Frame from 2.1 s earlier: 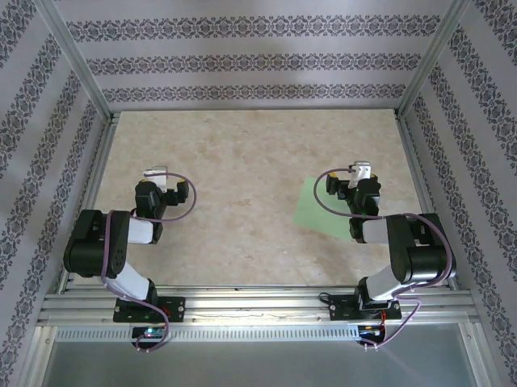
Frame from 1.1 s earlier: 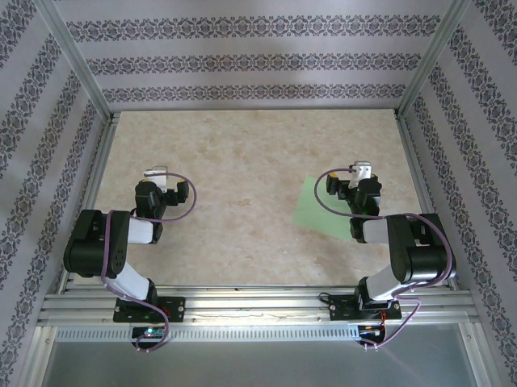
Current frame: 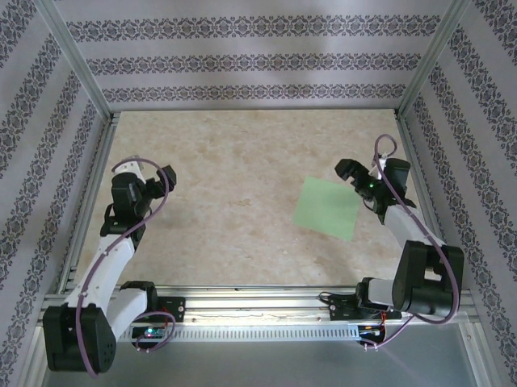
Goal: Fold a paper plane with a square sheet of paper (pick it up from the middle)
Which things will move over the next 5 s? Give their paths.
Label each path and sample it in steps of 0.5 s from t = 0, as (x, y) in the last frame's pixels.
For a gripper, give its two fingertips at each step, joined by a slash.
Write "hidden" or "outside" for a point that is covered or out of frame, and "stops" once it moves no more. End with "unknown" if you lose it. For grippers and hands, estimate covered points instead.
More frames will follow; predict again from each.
green square paper sheet: (328, 207) (326, 207) (324, 206) (297, 208) (275, 212) (272, 213) (268, 214) (257, 218) (250, 221) stops
robot's left gripper: (141, 178)/(167, 168) (160, 196)/(181, 185) (175, 205)/(197, 194) (183, 199)/(203, 188) (193, 197)/(212, 189) (207, 200)/(228, 194) (205, 198)/(227, 193) (214, 200)/(236, 199) (248, 208)/(270, 211) (238, 214)/(263, 218) (236, 216)/(260, 221)
robot's right gripper: (338, 165)/(352, 179) (321, 191)/(336, 208) (313, 197)/(332, 212) (282, 200)/(303, 211) (256, 199)/(279, 208) (267, 194)/(289, 204) (255, 202)/(278, 213) (253, 195)/(273, 210) (298, 191)/(315, 211) (303, 192)/(319, 212) (301, 194)/(318, 214)

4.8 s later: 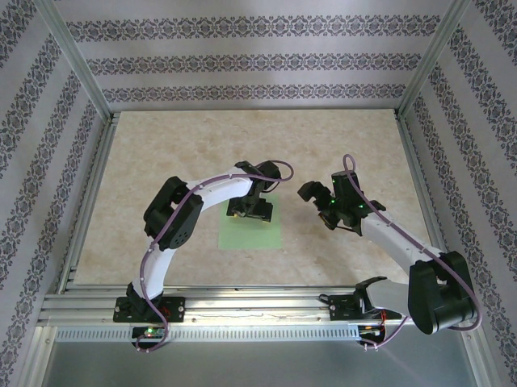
green square paper sheet: (250, 221) (242, 223) (241, 223) (241, 223) stops
robot's left gripper: (237, 216)/(261, 220) (230, 215)/(254, 223) (228, 217)/(253, 219) (229, 214)/(254, 217) (227, 217)/(252, 221) (227, 218)/(252, 221) (227, 218)/(251, 221) (227, 218)/(251, 221) (229, 218)/(249, 221) (232, 217)/(246, 219) (233, 216)/(242, 217)
robot's right gripper: (301, 194)/(318, 214) (301, 194)/(318, 214) (291, 197)/(309, 215) (289, 199)/(308, 216) (289, 199)/(308, 216) (289, 199)/(308, 216) (289, 199)/(308, 217) (289, 199)/(308, 217) (289, 199)/(308, 217) (289, 199)/(308, 217) (293, 195)/(312, 213)

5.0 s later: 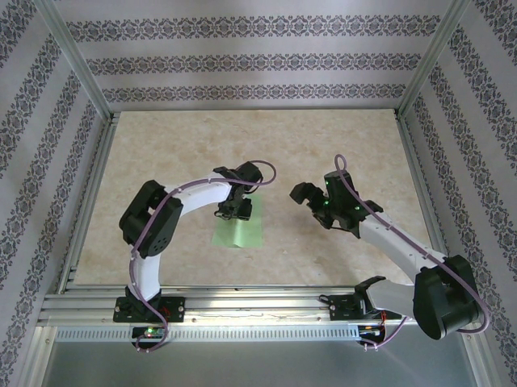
green square paper sheet: (238, 219) (250, 213) (270, 207) (268, 212) (263, 214) (257, 215) (254, 213) (250, 219) stops
robot's left gripper: (233, 216)/(242, 217) (245, 209)/(254, 209) (265, 202)/(273, 200) (260, 210)/(268, 205) (250, 214)/(261, 210) (239, 216)/(253, 212) (234, 212)/(247, 209) (230, 217)/(244, 215) stops
robot's right gripper: (293, 195)/(312, 213) (297, 197)/(315, 215) (302, 192)/(319, 210) (289, 198)/(306, 214) (283, 199)/(300, 215) (278, 198)/(295, 213) (270, 203)/(288, 217) (267, 206)/(284, 217) stops

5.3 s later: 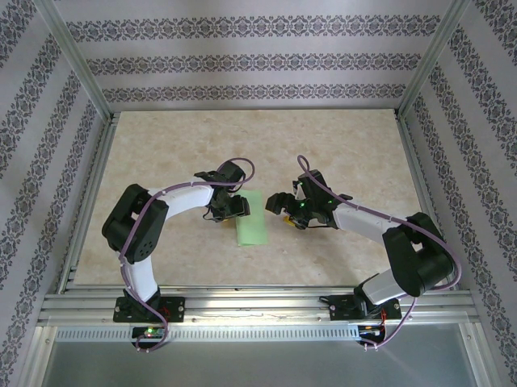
robot's right gripper: (267, 209)/(283, 219) (267, 210)/(283, 220) (268, 211)/(283, 221) (268, 211)/(283, 221) (270, 215)/(278, 220) (271, 216)/(277, 220) (271, 217)/(277, 221) (271, 217)/(276, 220) (262, 216)/(263, 216) (267, 218)/(269, 219) (273, 214)/(275, 215)

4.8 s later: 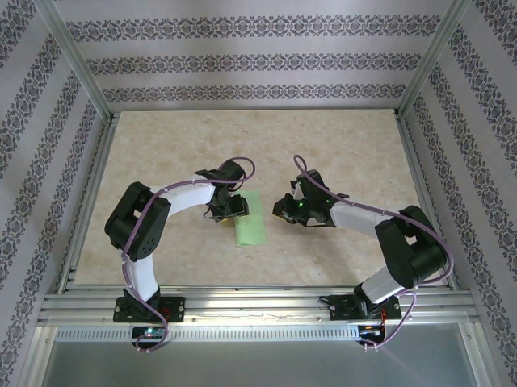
robot's left gripper: (229, 218)/(243, 215) (229, 219)/(244, 215) (229, 219)/(244, 216) (229, 219)/(244, 216) (229, 219)/(244, 216) (229, 218)/(244, 215) (228, 204)/(240, 200) (247, 208)/(247, 208) (243, 219)/(243, 219) stops
robot's right gripper: (273, 213)/(275, 214) (273, 213)/(275, 215) (272, 214)/(274, 216) (259, 217)/(259, 217) (254, 217)/(254, 217) stops

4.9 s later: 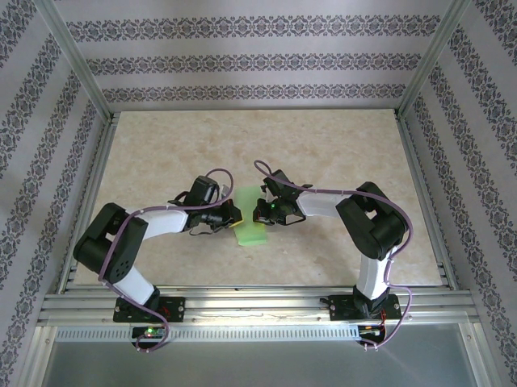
robot's left gripper: (242, 219)/(242, 219) (239, 229)/(240, 229) (242, 225)/(243, 225) (241, 237)/(241, 237) (238, 230)/(239, 230) (245, 240)/(246, 239) (238, 251)/(240, 250) (240, 215)/(242, 214) (241, 218)/(243, 217) (242, 213)/(242, 213) (244, 206)/(244, 206)

